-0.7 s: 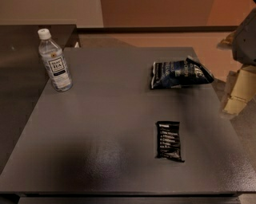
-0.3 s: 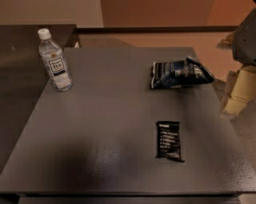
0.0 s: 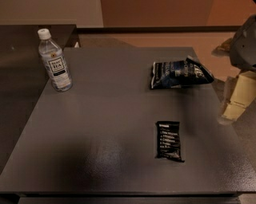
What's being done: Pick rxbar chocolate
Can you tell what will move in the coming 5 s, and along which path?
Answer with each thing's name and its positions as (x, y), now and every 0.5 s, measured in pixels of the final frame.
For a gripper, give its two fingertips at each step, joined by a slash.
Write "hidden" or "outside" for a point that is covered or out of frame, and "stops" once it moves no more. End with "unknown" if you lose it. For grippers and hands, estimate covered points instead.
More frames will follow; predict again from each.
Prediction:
black RXBAR chocolate bar: (169, 141) (169, 141) (169, 141) (169, 141) (169, 141) (169, 141) (166, 141) (162, 143) (161, 148) (152, 129) (144, 111)
robot gripper: (212, 53)/(224, 122) (195, 71)/(211, 139) (181, 86)/(200, 153) (171, 97)/(192, 162) (168, 106)/(187, 167) (165, 115)/(182, 171) (161, 120)/(173, 164) (158, 124)/(164, 149) (159, 126)/(162, 131) (152, 108)/(154, 112) (143, 89)/(146, 94)

